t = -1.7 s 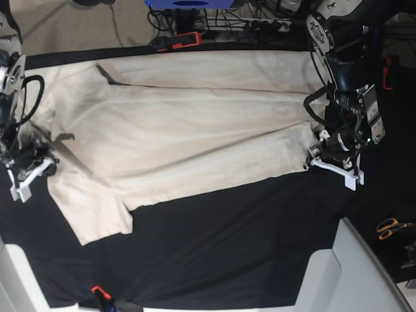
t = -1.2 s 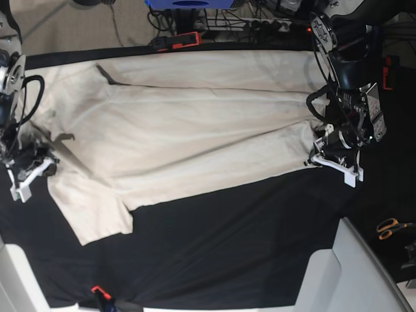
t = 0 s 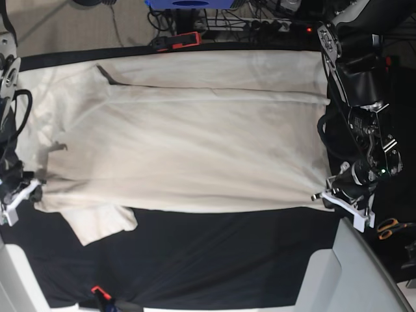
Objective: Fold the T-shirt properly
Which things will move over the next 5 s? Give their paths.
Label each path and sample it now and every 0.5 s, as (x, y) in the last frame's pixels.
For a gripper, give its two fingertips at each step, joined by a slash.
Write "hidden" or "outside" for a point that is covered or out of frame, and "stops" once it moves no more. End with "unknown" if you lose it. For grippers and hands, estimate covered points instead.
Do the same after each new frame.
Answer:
cream T-shirt: (170, 138) (170, 138) (170, 136) (168, 129) (165, 119) (164, 117) (164, 117) (164, 117) (164, 117) (165, 119) (165, 131)
robot's left gripper: (328, 205)/(327, 205) (328, 206)/(328, 207) (329, 203)/(328, 203) (330, 186)/(329, 186) (322, 156)/(321, 156) (309, 146)/(308, 146) (312, 149)/(311, 149) (312, 147)/(311, 147) (312, 148)/(311, 148) (312, 154)/(312, 154) (315, 183)/(314, 183)
robot's right gripper: (39, 203)/(38, 202) (36, 213)/(35, 213) (31, 203)/(30, 203) (31, 187)/(31, 188) (32, 159)/(31, 160) (43, 148)/(32, 150) (69, 200)/(51, 204) (77, 189)/(59, 191) (68, 189)/(67, 190) (66, 208)/(66, 208) (60, 230)/(60, 230)

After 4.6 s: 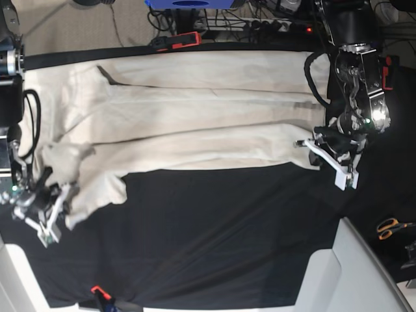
cream T-shirt: (165, 119) (165, 134) (164, 134) (165, 120) (165, 112) (164, 109) (166, 107) stops
robot's left gripper: (313, 162)/(312, 162) (316, 191)/(315, 191) (319, 192)/(318, 193) (309, 170)/(309, 170) (311, 155)/(310, 154) (316, 144)/(315, 144) (318, 138)/(318, 138) (307, 130)/(306, 130) (308, 128)/(308, 127) (309, 124)/(308, 123) (308, 121)/(308, 121)
robot's right gripper: (67, 215)/(67, 215) (52, 234)/(52, 234) (52, 228)/(51, 229) (36, 204)/(36, 204) (52, 163)/(51, 163) (36, 154)/(36, 154) (44, 143)/(43, 143) (41, 135)/(41, 135) (47, 125)/(47, 125) (49, 115)/(48, 116) (47, 107)/(47, 108)

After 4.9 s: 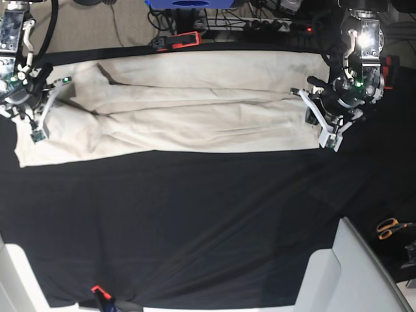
cream T-shirt: (166, 105) (166, 105) (166, 105) (166, 105) (166, 105) (166, 105) (166, 105) (166, 105) (166, 104) (163, 105) (148, 105)
robot's left gripper: (309, 122)/(308, 121) (319, 124)/(312, 121) (375, 146)/(360, 145) (348, 105)/(338, 106) (344, 104)/(334, 105) (345, 106)/(336, 109) (325, 113)/(316, 117) (314, 115)/(304, 118) (303, 113)/(302, 114) (306, 124)/(305, 124) (269, 128)/(267, 128)
robot's right gripper: (48, 114)/(47, 114) (59, 99)/(31, 107) (36, 119)/(7, 120) (41, 110)/(12, 111) (47, 102)/(19, 105) stops

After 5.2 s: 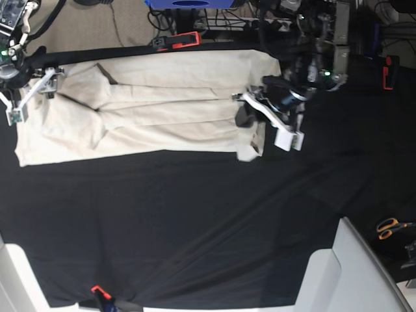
cream T-shirt: (140, 105) (127, 105) (120, 105) (116, 105) stops
robot's left gripper: (241, 125)/(239, 125) (193, 122)/(192, 121) (161, 121)/(160, 121) (139, 113)/(137, 112) (111, 111)/(103, 105) (170, 135)/(170, 135) (201, 109)/(200, 109) (199, 100)/(199, 100) (177, 94)/(176, 94) (138, 81)/(138, 81) (130, 102)/(130, 101)

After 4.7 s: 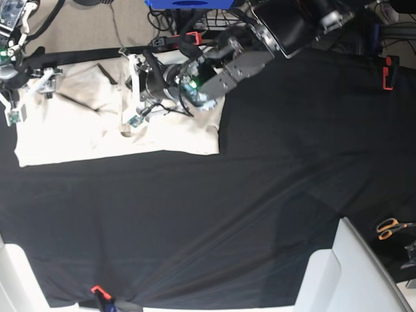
robot's left gripper: (130, 83)/(130, 83) (149, 132)/(149, 132) (151, 119)/(151, 119) (139, 142)/(138, 142) (132, 161)/(131, 161) (152, 140)/(152, 139) (134, 124)/(134, 124) (126, 148)/(126, 148) (227, 171)/(226, 171) (320, 94)/(320, 94) (315, 97)/(315, 97)
robot's right gripper: (48, 101)/(20, 103) (48, 101)/(20, 104) (48, 101)/(20, 104) (48, 101)/(20, 104) (46, 102)/(18, 105) (45, 104)/(17, 107) (45, 104)/(17, 107) (45, 104)/(17, 106) (94, 108)/(64, 121) (112, 133)/(82, 148) (137, 127)/(109, 141)

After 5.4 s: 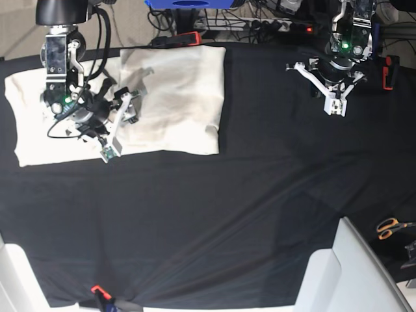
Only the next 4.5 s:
robot's right gripper: (136, 124)/(116, 134) (126, 135)/(126, 135) (124, 150)/(123, 150) (119, 147)/(117, 148) (108, 135)/(87, 144) (107, 109)/(105, 109) (103, 111)/(103, 111) (4, 130)/outside (4, 134)/outside (23, 125)/(9, 109)

